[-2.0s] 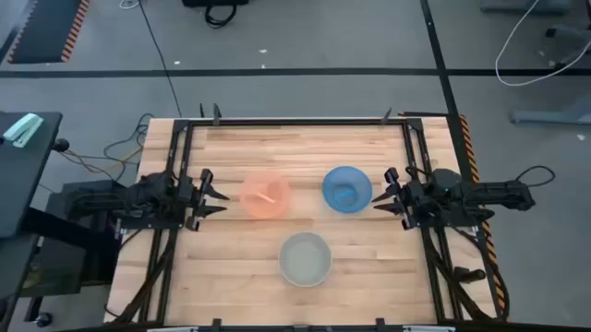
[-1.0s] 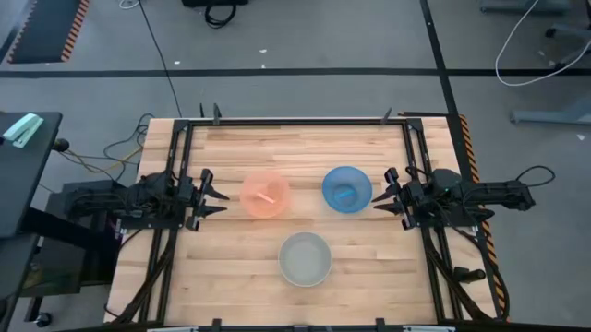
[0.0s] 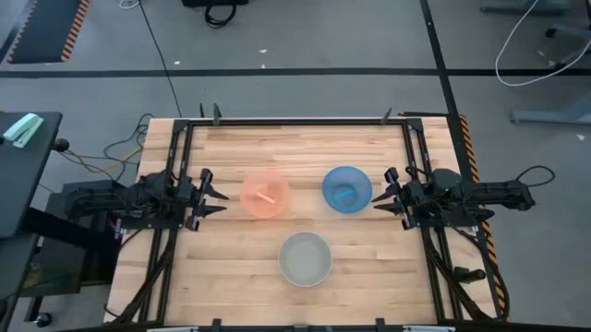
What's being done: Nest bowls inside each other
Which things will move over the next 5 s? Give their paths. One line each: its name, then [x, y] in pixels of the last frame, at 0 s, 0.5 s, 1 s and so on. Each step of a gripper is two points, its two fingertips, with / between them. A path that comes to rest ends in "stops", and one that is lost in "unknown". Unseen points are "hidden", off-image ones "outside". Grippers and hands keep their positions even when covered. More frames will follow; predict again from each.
robot's left gripper: [228, 199]/[226, 208] [219, 192]/[217, 202] [219, 179]/[217, 187] [221, 166]/[222, 172] [224, 166]/[226, 171] [219, 158]/[223, 164] [215, 158]/[220, 163] [215, 159]/[220, 164] [216, 160]/[220, 164] stops
robot's right gripper: [374, 207]/[372, 201] [381, 200]/[379, 195] [380, 177]/[379, 172] [368, 168]/[369, 164] [365, 180]/[368, 177] [358, 212]/[360, 208] [345, 241]/[347, 237] [328, 246]/[329, 241] stops

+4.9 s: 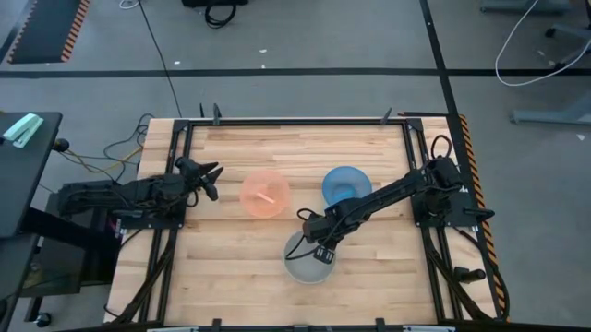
gray bowl: [309, 256] [316, 263] [314, 255] [321, 209] [331, 182] [342, 179] [346, 188] [344, 193] [339, 194] stops
blue bowl: [347, 189] [347, 189] [347, 189] [347, 189] [347, 189] [347, 189] [346, 193] [343, 196] [337, 198] stops
robot's right gripper: [325, 244]/[327, 240] [323, 240]/[323, 239] [320, 230]/[320, 230] [334, 191]/[334, 190] [351, 160]/[351, 160] [356, 166]/[356, 166] [364, 177]/[364, 177] [357, 182]/[358, 182] [352, 182]/[354, 181] stops

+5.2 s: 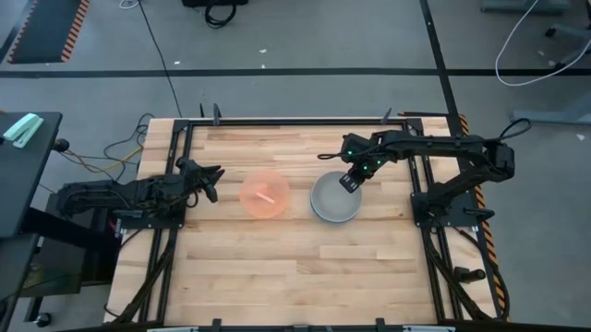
pink bowl: [265, 195] [265, 195] [265, 195] [265, 195] [265, 195] [265, 195] [267, 195] [267, 195] [270, 195] [277, 197] [285, 200]
robot's left gripper: [221, 166]/[225, 170] [221, 167]/[224, 170] [221, 167]/[225, 170] [228, 172]/[231, 175] [236, 173]/[240, 176] [245, 176]/[249, 179] [248, 181]/[252, 184] [251, 182]/[252, 183] [257, 182]/[257, 182] [267, 178]/[267, 178] [276, 179]/[276, 179]
robot's right gripper: [351, 181]/[352, 180] [355, 181]/[356, 179] [355, 184]/[359, 180] [347, 178]/[351, 174] [343, 185]/[347, 180] [344, 199]/[347, 193] [345, 204]/[348, 198] [345, 208]/[348, 202] [341, 210]/[344, 203] [336, 210]/[339, 204] [341, 223]/[343, 216]

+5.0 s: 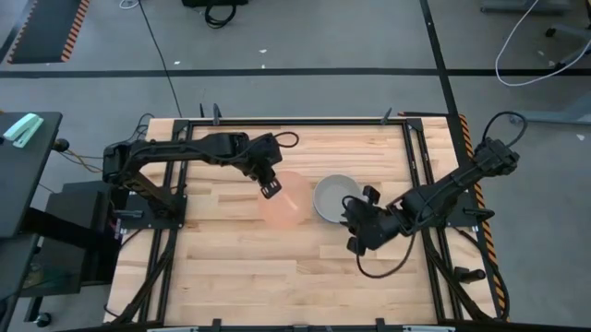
gray bowl: [338, 199] [338, 199] [338, 199] [338, 199] [322, 196] [310, 196] stops
pink bowl: [285, 200] [288, 204] [289, 204] [289, 204] [287, 205] [287, 205] [288, 202] [295, 198] [303, 195] [307, 195] [308, 197]
robot's left gripper: [276, 179]/[276, 179] [280, 182]/[280, 183] [280, 182]/[280, 183] [280, 183]/[280, 183] [278, 184]/[279, 184] [278, 184]/[279, 184] [278, 181]/[279, 181] [284, 176]/[284, 177] [293, 176]/[293, 176] [293, 174]/[293, 175] [296, 176]/[298, 179]
robot's right gripper: [341, 223]/[343, 216] [355, 227]/[357, 222] [363, 221]/[364, 221] [371, 207]/[371, 207] [346, 197]/[346, 197] [336, 196]/[336, 196] [332, 199]/[332, 199] [347, 199]/[347, 199] [361, 209]/[361, 209] [365, 219]/[365, 219] [365, 219]/[365, 218]

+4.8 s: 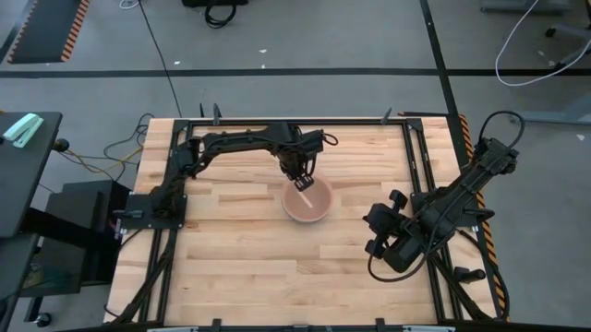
robot's left gripper: [295, 177]/[295, 178] [296, 177]/[300, 182] [293, 170]/[298, 176] [292, 180]/[292, 180] [287, 186]/[287, 186] [282, 183]/[282, 183] [282, 165]/[283, 166] stops
robot's right gripper: [365, 219]/[365, 219] [365, 219]/[365, 218] [365, 218]/[366, 217] [368, 216]/[368, 216] [368, 217]/[368, 217] [366, 214]/[366, 214] [338, 197]/[338, 197] [331, 195]/[331, 195] [331, 196]/[331, 196] [330, 198]/[330, 198] [326, 195]/[326, 194]

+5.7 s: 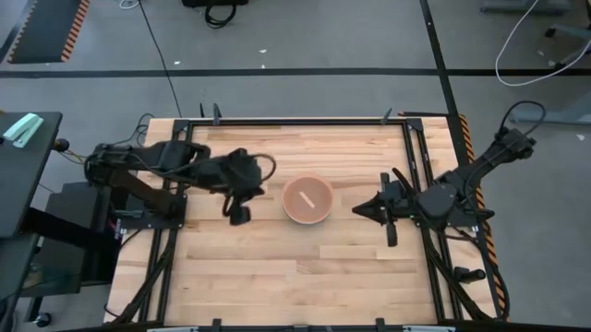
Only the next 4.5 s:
robot's left gripper: [264, 192]/[264, 193] [266, 216]/[266, 218] [269, 245]/[268, 246] [253, 239]/[253, 241] [255, 236]/[254, 238] [253, 223]/[253, 224] [249, 200]/[248, 202] [229, 172]/[228, 173] [207, 173]/[206, 175] [201, 176]/[201, 177]
robot's right gripper: [353, 211]/[353, 210] [368, 240]/[367, 239] [371, 279]/[371, 278] [380, 293]/[379, 292] [397, 257]/[396, 256] [397, 244]/[396, 243] [383, 230]/[382, 229] [388, 196]/[387, 195] [410, 189]/[409, 188] [438, 188]/[437, 187]

